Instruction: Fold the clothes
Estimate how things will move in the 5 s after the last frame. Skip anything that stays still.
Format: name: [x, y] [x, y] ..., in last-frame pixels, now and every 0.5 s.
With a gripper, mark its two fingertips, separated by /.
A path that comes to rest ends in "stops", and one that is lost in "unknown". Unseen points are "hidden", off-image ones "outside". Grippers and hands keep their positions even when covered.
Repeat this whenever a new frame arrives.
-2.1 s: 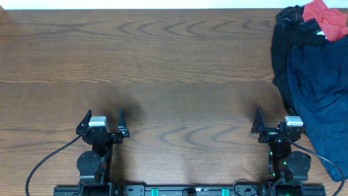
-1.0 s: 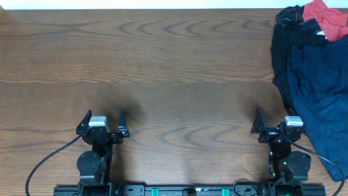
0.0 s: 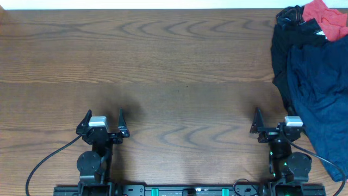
navy blue shorts: [322, 103] [322, 103] [322, 103] [321, 103] [314, 99] [303, 90] [266, 89] [212, 93] [212, 93] [212, 93] [208, 91]
robot's left gripper: [93, 111]/[121, 110] [101, 115]/[127, 112] [101, 115]/[127, 109] [102, 114]/[128, 108] stops
robot's right gripper: [257, 108]/[288, 107] [267, 111]/[298, 115] [265, 98]/[296, 100] [277, 78]/[306, 82] [303, 97]/[309, 99] [310, 67]/[310, 67] [209, 74]/[216, 71] [235, 81]/[254, 81] [274, 100]/[291, 108] [269, 99]/[284, 105] [269, 103]/[269, 103]

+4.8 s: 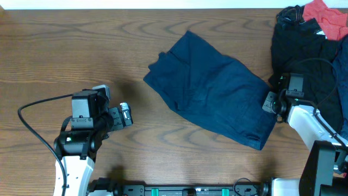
navy blue shorts: [212, 93] [201, 89] [198, 95] [196, 99] [196, 99] [195, 99] [182, 101] [162, 104] [141, 107] [135, 108] [137, 107]
robot's left gripper: [104, 115]/[130, 109] [104, 115]/[130, 109] [104, 115]/[130, 109] [123, 119]/[145, 113] [151, 152]/[172, 139] [172, 156]/[177, 153] [139, 148]/[140, 147] [57, 118]/[69, 97] [92, 131]/[112, 110] [109, 143]/[131, 126] [109, 141]/[131, 124]
robot's right gripper: [275, 104]/[275, 104] [224, 82]/[224, 82] [185, 154]/[189, 145] [223, 102]/[241, 98] [240, 98]/[258, 99] [239, 100]/[257, 101] [239, 101]/[258, 101] [238, 100]/[257, 100] [211, 85]/[229, 81] [188, 80]/[203, 75] [189, 75]/[189, 75]

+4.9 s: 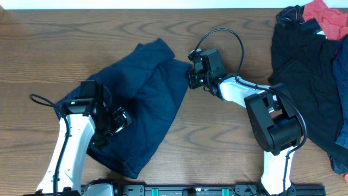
navy blue shorts: [133, 108] [156, 106] [180, 104] [194, 103] [194, 103] [194, 103] [194, 105] [195, 105] [195, 105] [194, 104] [192, 102]
robot's left gripper: [109, 141]/[131, 124] [110, 133]/[131, 117] [121, 135]/[143, 121] [140, 157]/[159, 149] [159, 148]/[173, 145] [160, 155]/[172, 151] [165, 157]/[175, 154] [168, 160]/[178, 157] [168, 158]/[178, 156] [171, 155]/[171, 155] [155, 135]/[156, 135]
robot's right gripper: [187, 75]/[189, 74] [246, 83]/[246, 83] [263, 97]/[263, 97] stops

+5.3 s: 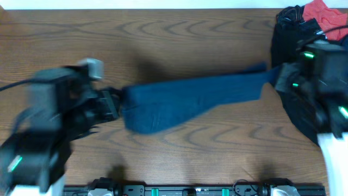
navy blue shorts: [188, 99] [244, 115] [276, 115] [275, 114] [275, 114] [275, 114] [275, 114] [257, 107] [222, 93] [190, 84] [190, 84]
robot's left gripper: [122, 94]/[122, 93] [80, 83]/[81, 83] [120, 92]/[120, 92] [155, 87]/[156, 87] [207, 97]/[208, 97] [239, 118]/[239, 119] [247, 135]/[248, 136] [229, 122]/[229, 122] [175, 79]/[176, 79] [142, 63]/[146, 61] [158, 73]/[169, 70]
robot's right gripper: [288, 69]/[288, 69] [321, 58]/[321, 58] [303, 58]/[303, 58] [300, 55]/[300, 55] [312, 59]/[312, 59] [314, 61]/[314, 61] [313, 63]/[313, 63] [294, 58]/[294, 58] [268, 53]/[268, 53] [266, 58]/[266, 58] [267, 62]/[267, 62]

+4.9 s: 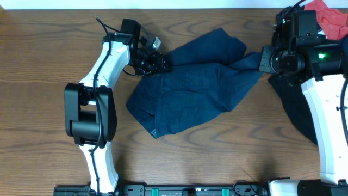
navy blue shorts: [190, 84] [190, 84] [190, 84] [190, 84] [189, 82] [193, 96] [198, 113] [189, 71] [186, 46] [189, 50] [198, 90]
robot's left gripper: [160, 73]/[170, 70] [157, 77]/[169, 73] [167, 73]/[175, 70] [169, 77]/[170, 77] [161, 75]/[162, 74] [136, 65]/[136, 65] [122, 100]/[123, 100] [130, 16]/[130, 16] outside [134, 91]/[135, 90] [138, 140]/[139, 140]
robot's right gripper: [267, 62]/[267, 62] [267, 63]/[267, 63] [267, 64]/[267, 64] [267, 65]/[267, 65] [269, 65]/[269, 65] [280, 56]/[280, 56] [317, 58]/[317, 58] [276, 11]/[276, 11] outside [277, 72]/[277, 72] [296, 106]/[296, 106]

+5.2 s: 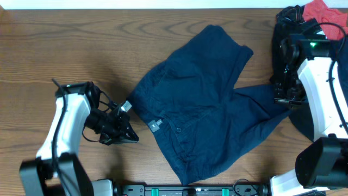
navy blue shorts: [202, 107] [203, 107] [203, 107] [202, 103] [199, 95] [193, 87] [191, 85] [191, 85] [194, 85] [182, 83] [172, 82]
robot's left gripper: [138, 140]/[138, 140] [145, 146]/[151, 144] [149, 122]/[151, 122] [149, 108]/[151, 107] [132, 77]/[134, 76] [120, 52]/[122, 51] [138, 78]/[139, 77] [156, 98]/[161, 96] [163, 96]/[163, 95] [138, 99]/[138, 99] [133, 99]/[134, 99]
robot's right gripper: [291, 108]/[291, 108] [289, 105]/[289, 105] [289, 103]/[289, 103] [282, 100]/[282, 100] [261, 94]/[261, 94] [255, 94]/[255, 94] [252, 88]/[252, 88] [252, 90]/[252, 90] [252, 90]/[252, 90] [254, 93]/[254, 93] [257, 95]/[257, 95]

